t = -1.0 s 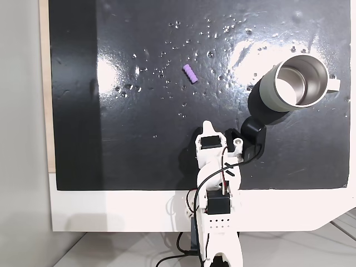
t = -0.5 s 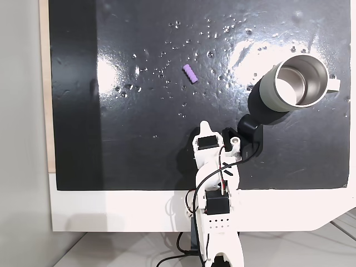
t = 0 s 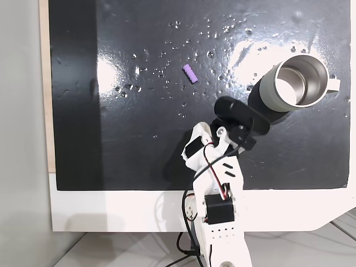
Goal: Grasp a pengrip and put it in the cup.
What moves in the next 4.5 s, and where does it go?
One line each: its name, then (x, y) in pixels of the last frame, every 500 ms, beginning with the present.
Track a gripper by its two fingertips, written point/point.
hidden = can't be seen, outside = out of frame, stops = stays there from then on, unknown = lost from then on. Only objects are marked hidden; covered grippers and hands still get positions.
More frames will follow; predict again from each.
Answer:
gripper: (207, 123)/(207, 123) (216, 87)/(210, 87) (206, 74)/(186, 81) (200, 68)/(181, 77) (196, 67)/(183, 73) (196, 66)/(195, 66) (200, 65)/(199, 65) (255, 65)/(254, 65) (312, 68)/(311, 67) (314, 67)/(313, 67)

